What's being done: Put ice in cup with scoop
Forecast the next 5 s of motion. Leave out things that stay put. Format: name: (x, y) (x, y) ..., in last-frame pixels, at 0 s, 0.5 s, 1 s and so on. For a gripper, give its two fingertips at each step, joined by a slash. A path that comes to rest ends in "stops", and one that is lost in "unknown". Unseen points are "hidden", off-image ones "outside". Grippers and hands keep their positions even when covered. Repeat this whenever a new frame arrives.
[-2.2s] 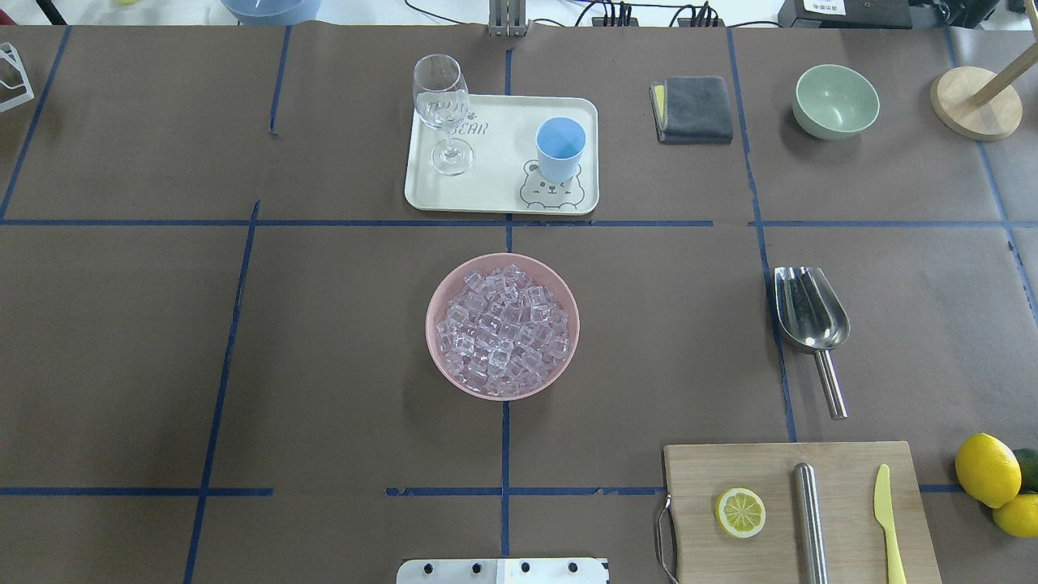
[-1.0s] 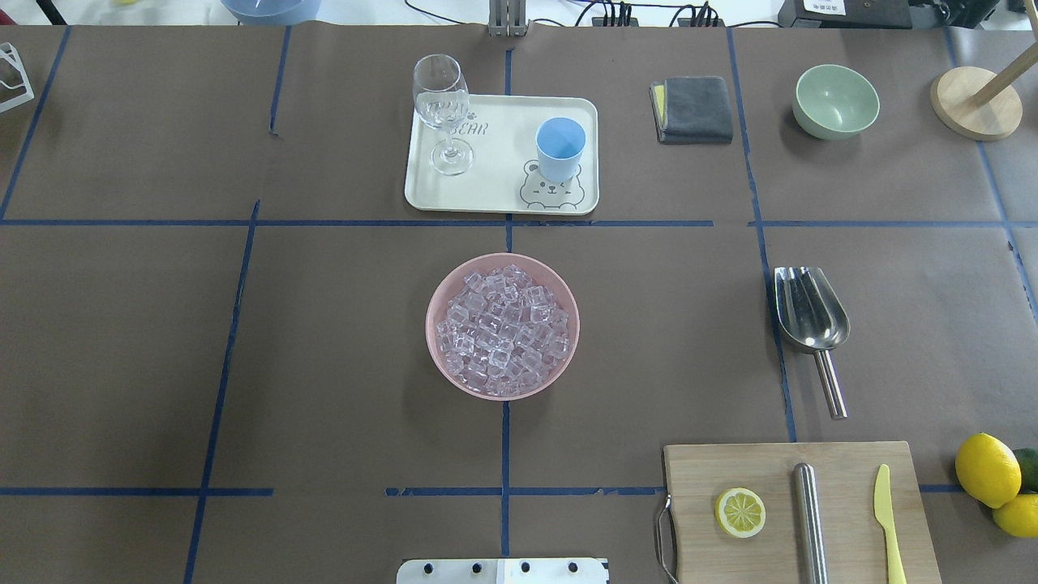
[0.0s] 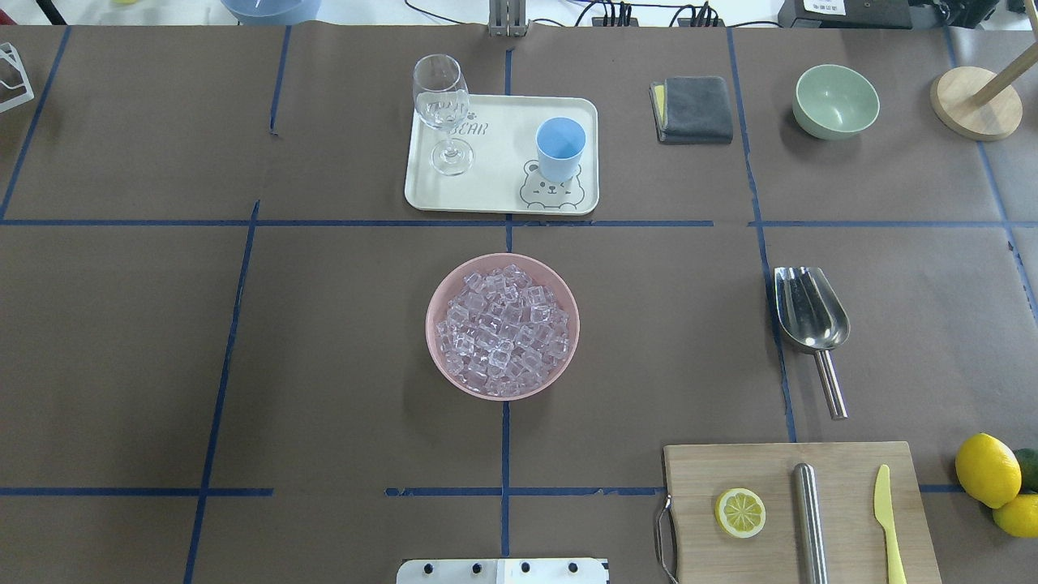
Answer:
robot's left gripper: outside outside outside (11, 123)/(47, 166) (145, 172)/(165, 220) (264, 210)/(280, 262) (345, 251)/(359, 306) (391, 293)/(395, 350) (421, 298)/(425, 357) (430, 303)/(435, 362) (432, 306)/(436, 366)
robot's right gripper: outside outside outside outside outside outside outside (1009, 189)/outside (974, 197)/(1034, 187) (935, 189)/(996, 183) (897, 173)/(958, 172)

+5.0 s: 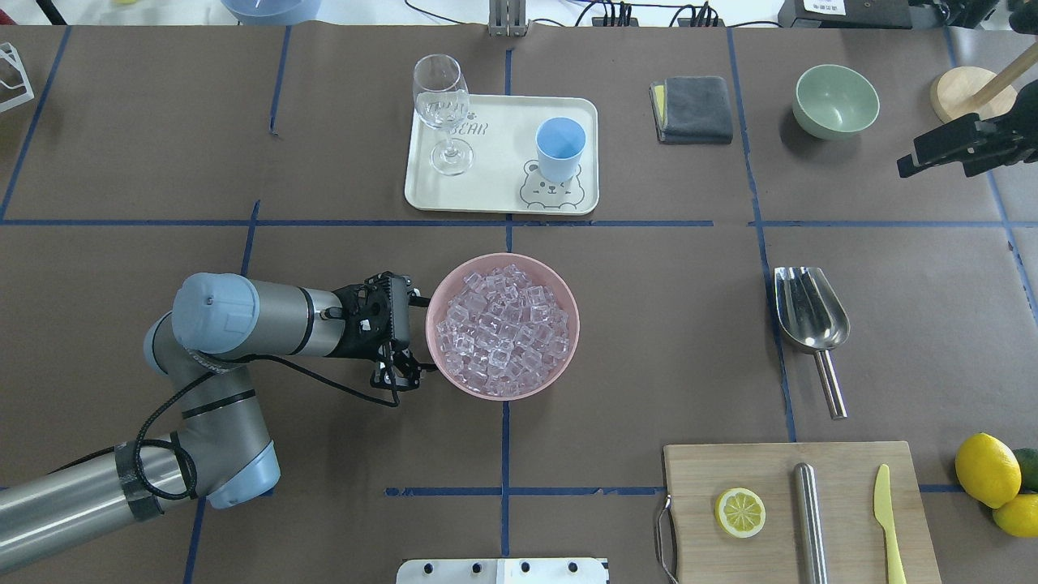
metal scoop: (814, 328) (814, 328) (814, 328) (814, 328) (814, 328) (814, 328) (814, 328) (802, 325) (768, 305) (729, 282) (675, 288)
robot's right gripper: (899, 172)/(960, 171) (856, 258)/(920, 256) (840, 344)/(904, 338) (814, 389)/(877, 381) (806, 403)/(861, 395) (812, 405)/(846, 400) (816, 405)/(843, 402) (814, 405)/(828, 402) (811, 391)/(825, 388) (792, 370)/(805, 363) (716, 367)/(730, 357)

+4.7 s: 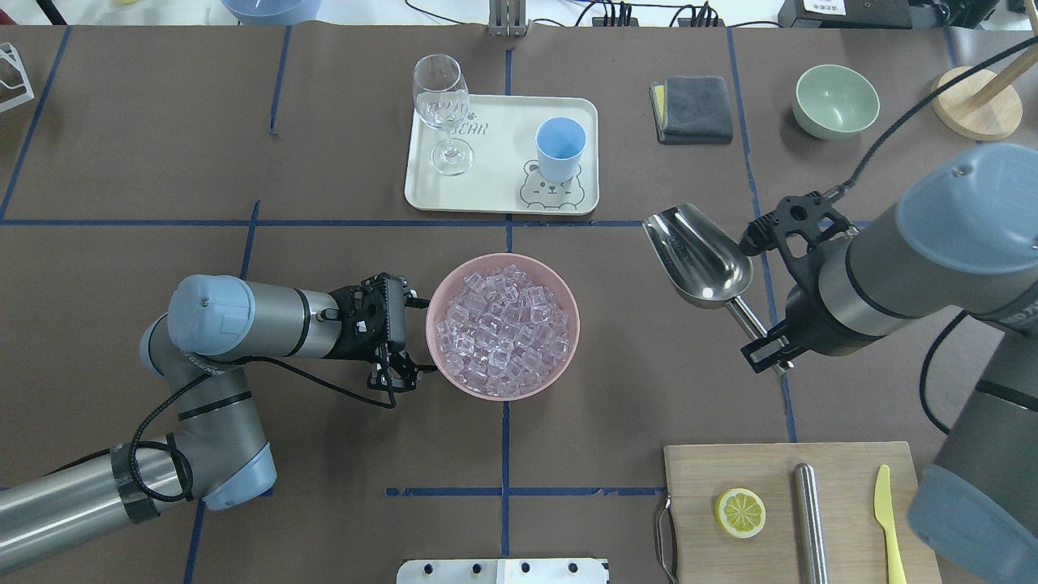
metal scoop: (714, 273) (649, 298) (585, 323) (557, 361) hidden hidden hidden (527, 354) (524, 348) (525, 336) (537, 321)
robot's right gripper: (756, 362)/(771, 353) (696, 377)/(710, 366) (650, 395)/(664, 383) (642, 431)/(656, 417) (638, 446)/(651, 430) (629, 440)/(642, 425) (611, 424)/(622, 410) (608, 416)/(618, 403) (619, 415)/(628, 403) (611, 408)/(621, 396) (617, 404)/(627, 391)

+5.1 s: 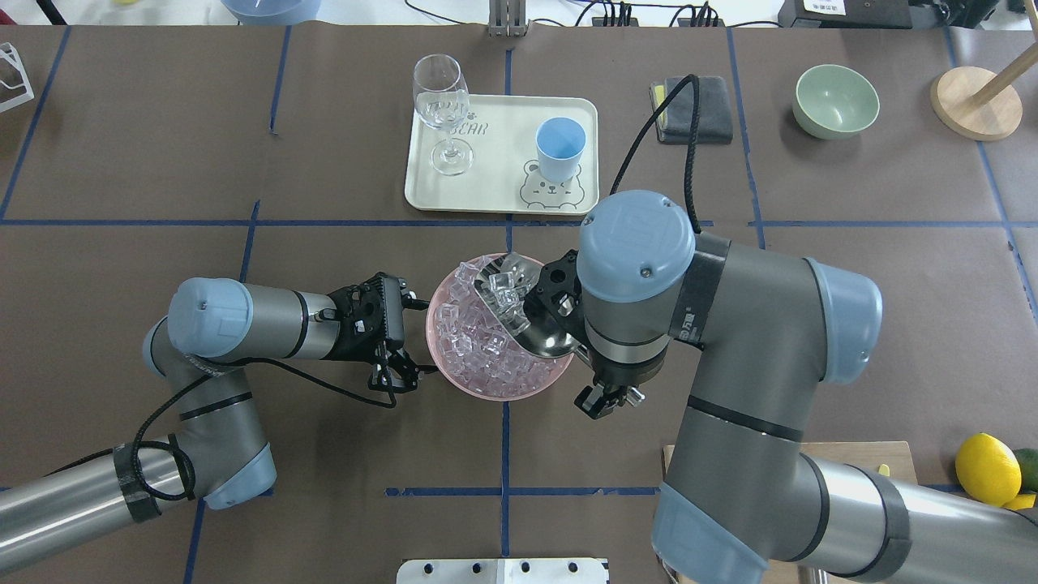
metal scoop: (540, 318) (543, 251) (546, 184) hidden hidden hidden hidden hidden hidden hidden hidden
robot's right gripper: (617, 400)/(627, 388) (635, 365)/(648, 354) (643, 313)/(659, 305) (594, 232)/(610, 226) (622, 216)/(637, 207) (658, 208)/(672, 198) (675, 210)/(688, 199) (687, 212)/(698, 199) (693, 207)/(703, 193) stops

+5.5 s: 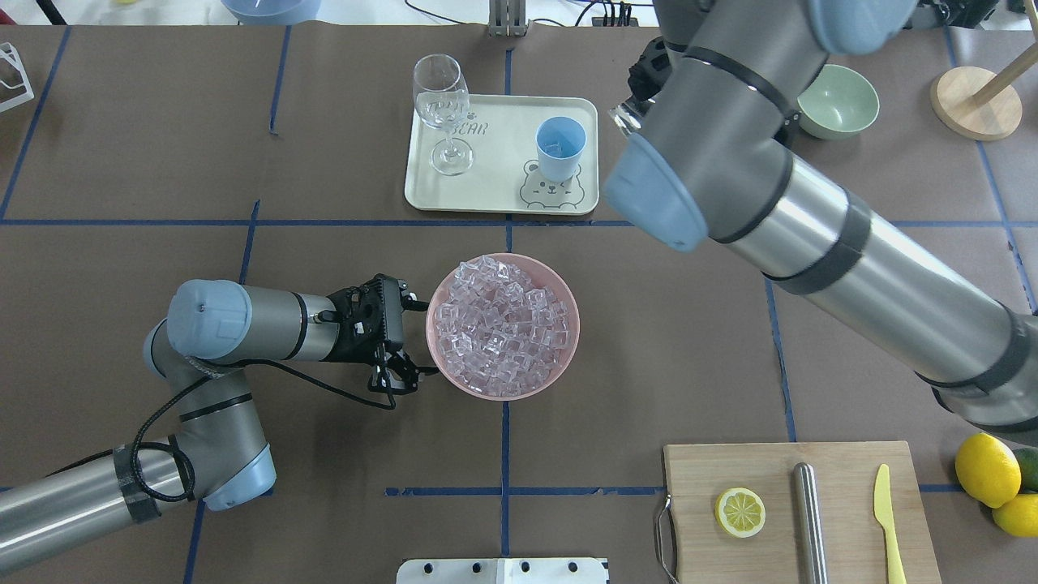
metal scoop: (659, 136) (745, 165) (803, 214) (826, 254) (814, 287) (806, 304) (804, 313) (802, 320) stops
robot's left gripper: (430, 310)/(435, 369) (424, 302)/(430, 361) (374, 266)/(383, 322) (322, 240)/(331, 294) stops
robot's right gripper: (742, 221)/(756, 210) (777, 267)/(796, 262) (825, 316)/(843, 314) (837, 345)/(854, 343) (823, 375)/(839, 374) (816, 387)/(832, 387) (809, 400)/(824, 400) (807, 406)/(822, 406) stops

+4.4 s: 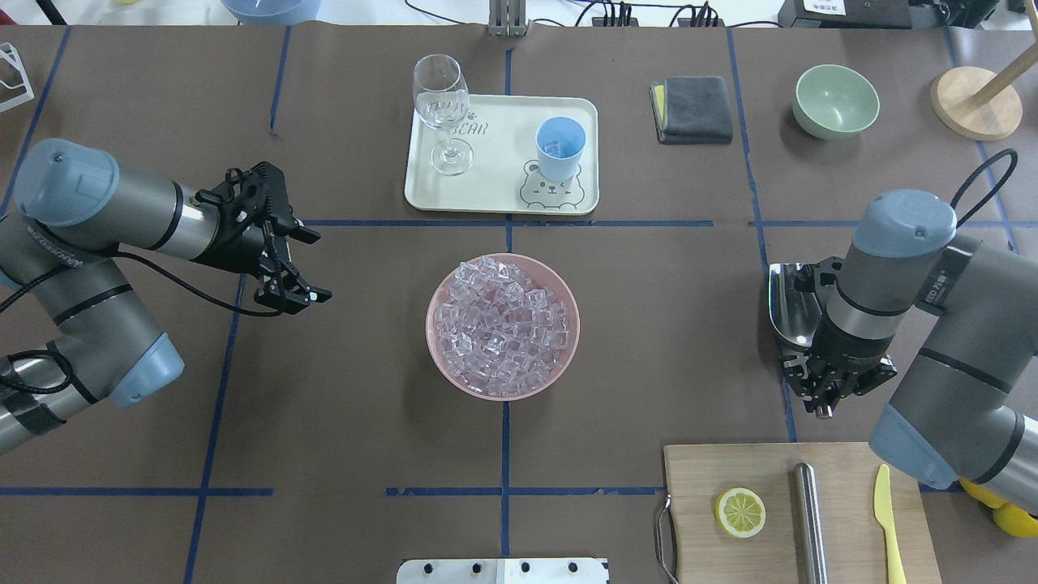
robot's left gripper: (319, 242)/(328, 296) (319, 243)/(328, 296) (319, 243)/(328, 296) (318, 240)/(327, 293) (299, 213)/(312, 266) (247, 167)/(267, 218) (142, 143)/(172, 189) outside/(29, 165) outside outside outside
robot's right gripper: (808, 408)/(823, 408) (808, 408)/(823, 407) (783, 401)/(838, 399) (805, 329)/(874, 328) (887, 233)/(957, 224) (1026, 209)/outside outside outside stops

